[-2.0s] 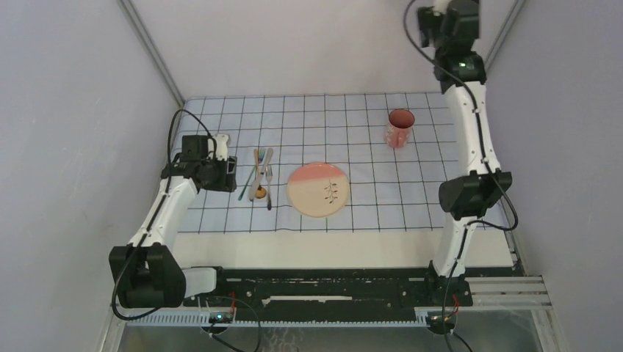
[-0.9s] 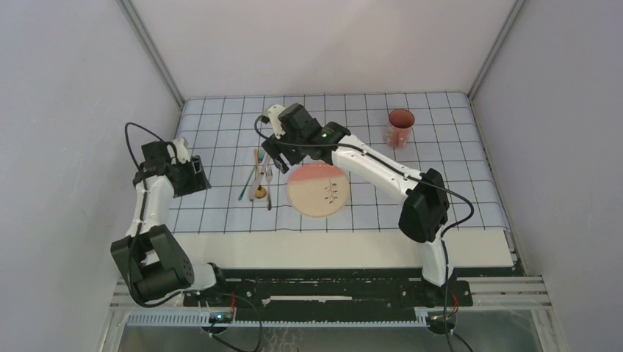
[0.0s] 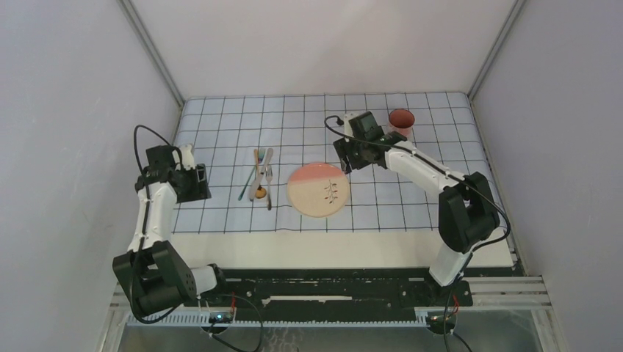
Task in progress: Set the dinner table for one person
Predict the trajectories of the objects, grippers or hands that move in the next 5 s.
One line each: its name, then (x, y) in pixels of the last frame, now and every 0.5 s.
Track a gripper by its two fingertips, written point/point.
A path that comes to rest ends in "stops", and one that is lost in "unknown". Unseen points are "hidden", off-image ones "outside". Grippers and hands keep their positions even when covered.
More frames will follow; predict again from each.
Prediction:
robot's left gripper: (192, 198)/(210, 196) (217, 197)/(234, 197) (254, 176)/(267, 176) (279, 191)/(291, 190) (282, 190)/(294, 191) (282, 192)/(294, 192) (284, 194)/(296, 194) (288, 190)/(300, 191) (291, 191)/(294, 191) (291, 192)/(292, 192) (286, 198)/(286, 198)
robot's right gripper: (345, 168)/(359, 161) (352, 183)/(365, 179) (341, 175)/(352, 172) (340, 180)/(349, 177) (347, 178)/(357, 176) (344, 182)/(354, 181) (339, 186)/(347, 185) (344, 186)/(347, 185) (348, 185)/(348, 185) (348, 184)/(348, 184) (341, 185)/(341, 185)

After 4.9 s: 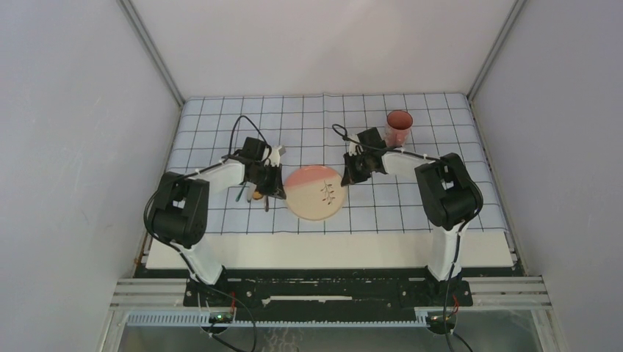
pink and cream plate: (314, 193) (312, 194) (310, 195) (315, 191) (316, 184) (318, 177) stops
robot's left gripper: (286, 197)/(286, 197) (285, 197)/(285, 197) (294, 178)/(294, 178) (294, 178)/(294, 178) (292, 183)/(292, 183) (291, 188)/(291, 188) (290, 189)/(290, 189) (283, 190)/(291, 192) (261, 178)/(270, 179) (243, 186)/(253, 186) (248, 189)/(258, 190)
robot's right gripper: (341, 185)/(341, 185) (341, 185)/(341, 185) (337, 182)/(337, 182) (342, 174)/(342, 174) (338, 164)/(338, 164) (345, 157)/(345, 157) (347, 161)/(347, 161) (347, 162)/(352, 161) (344, 142)/(351, 140) (323, 157)/(330, 154) (332, 163)/(339, 160)

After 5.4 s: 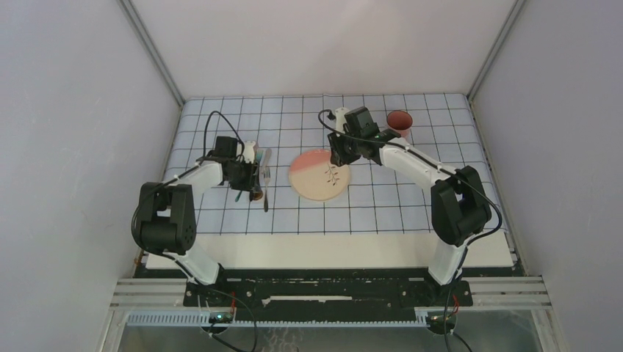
silver table knife: (258, 176) (258, 176) (258, 176) (258, 176) (259, 175) (260, 175) (263, 176) (266, 177) (274, 182) (280, 187) (281, 189)
robot's left gripper: (251, 189)/(261, 190) (248, 186)/(257, 187) (248, 181)/(258, 182) (251, 180)/(260, 180) (252, 184)/(261, 185) (256, 183)/(260, 184) (254, 179)/(259, 179) (260, 173)/(264, 174) (266, 146)/(266, 146) (268, 170)/(268, 170) (281, 194)/(288, 196)

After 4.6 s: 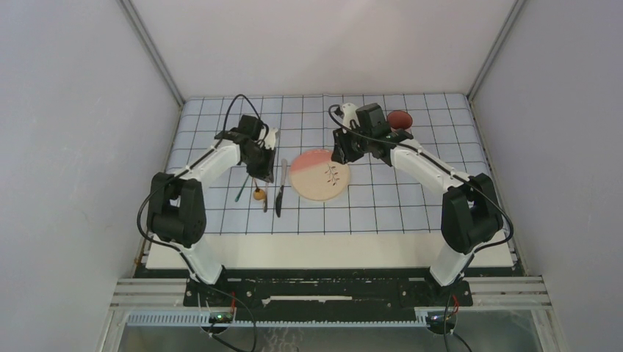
robot's left gripper: (271, 180)/(273, 181) (282, 196)/(289, 199) (273, 187)/(281, 190) (280, 195)/(288, 198) (279, 193)/(287, 197) (282, 188)/(290, 191) (284, 188)/(287, 189) (284, 188)/(285, 188) (271, 183)/(282, 188) (274, 184)/(281, 187) (279, 186)/(281, 187)

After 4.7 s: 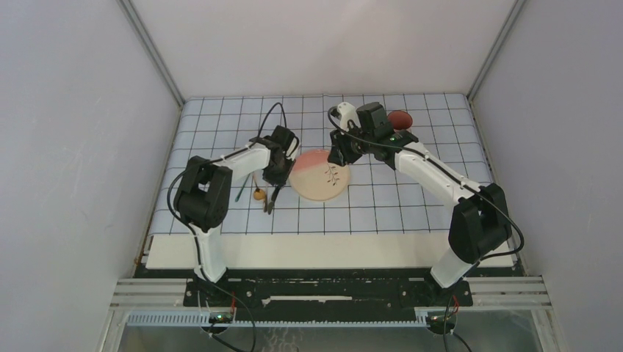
robot's left gripper: (276, 185)/(282, 187) (280, 187)/(281, 187) (278, 185)/(278, 185) (258, 178)/(263, 180) (228, 179)/(235, 180) (222, 192)/(229, 192) (224, 192)/(231, 192) (225, 193)/(232, 193) (207, 199)/(222, 198) stops
robot's right gripper: (328, 160)/(334, 156) (328, 160)/(333, 156) (328, 160)/(333, 156) (312, 166)/(317, 162) (277, 167)/(284, 159) (265, 186)/(275, 178) (263, 179)/(274, 171) (256, 184)/(266, 177) (253, 197)/(263, 190) stops

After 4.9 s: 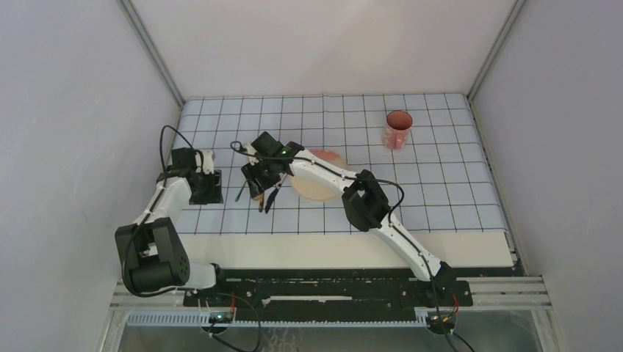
robot's left gripper: (208, 202)/(222, 201) (207, 203)/(222, 203) (207, 203)/(222, 203) (208, 205)/(223, 205) (209, 205)/(223, 205) (209, 207)/(224, 206) (208, 207)/(223, 206) (209, 208)/(224, 207) (216, 209)/(230, 208) (235, 210)/(246, 206) (244, 203)/(255, 200)
robot's right gripper: (253, 197)/(262, 190) (252, 198)/(261, 192) (251, 200)/(259, 194) (255, 199)/(256, 198) (255, 198)/(255, 198) (250, 199)/(260, 191) (243, 197)/(254, 189) (248, 195)/(251, 193) (252, 196)/(252, 196) (267, 193)/(267, 193) (272, 185)/(272, 185)

